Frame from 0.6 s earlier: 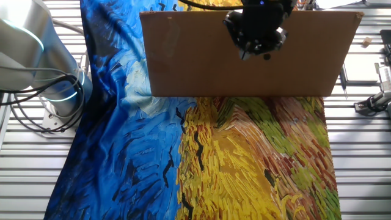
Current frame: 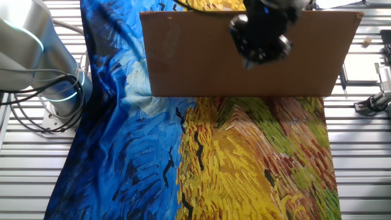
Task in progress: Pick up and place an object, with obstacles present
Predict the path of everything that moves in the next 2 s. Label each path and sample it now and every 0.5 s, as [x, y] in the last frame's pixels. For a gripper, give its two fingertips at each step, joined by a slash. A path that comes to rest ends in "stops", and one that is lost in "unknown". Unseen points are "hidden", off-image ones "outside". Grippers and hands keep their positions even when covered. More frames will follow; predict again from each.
small wooden block: [250, 61] [268, 87] [269, 97] [268, 95] [265, 94]
gripper: [247, 64]/[247, 64] [268, 88]/[268, 88] [267, 97]/[267, 97] [262, 91]/[262, 91] [263, 91]/[263, 91]

